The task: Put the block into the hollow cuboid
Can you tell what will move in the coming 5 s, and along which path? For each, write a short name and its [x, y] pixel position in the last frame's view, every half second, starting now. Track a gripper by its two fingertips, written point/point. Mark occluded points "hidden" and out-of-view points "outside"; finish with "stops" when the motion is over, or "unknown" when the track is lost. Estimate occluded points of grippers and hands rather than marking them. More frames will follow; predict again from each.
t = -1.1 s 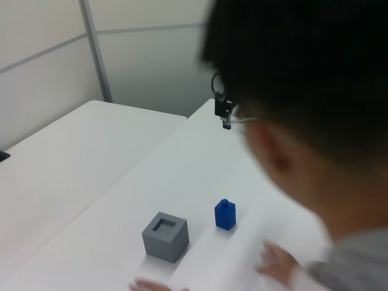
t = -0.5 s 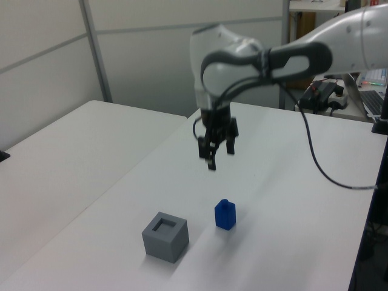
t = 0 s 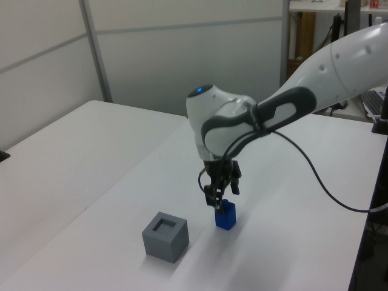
blue block with knob: [226, 215] [226, 215] [224, 210] [207, 195] [177, 193] [165, 208] [165, 213] [164, 218] stops
gripper: [235, 194]/[220, 212] [232, 210]/[220, 224] [229, 203]/[220, 213] [218, 178]/[209, 188] [179, 182]/[171, 193] [171, 194]/[161, 205] [171, 200]/[160, 211] [170, 204]/[159, 215] [171, 205]/[160, 216] [172, 203]/[161, 216] [178, 188]/[162, 207]

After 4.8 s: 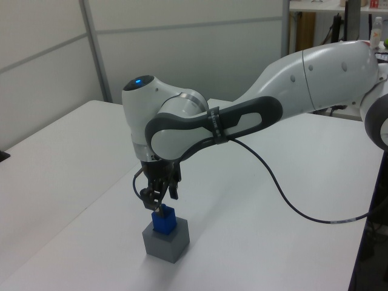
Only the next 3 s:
gripper: [173, 200]/[160, 215] [200, 150]/[181, 169] [244, 120]/[225, 136] [245, 116]/[226, 130] [246, 111]/[227, 124] stops

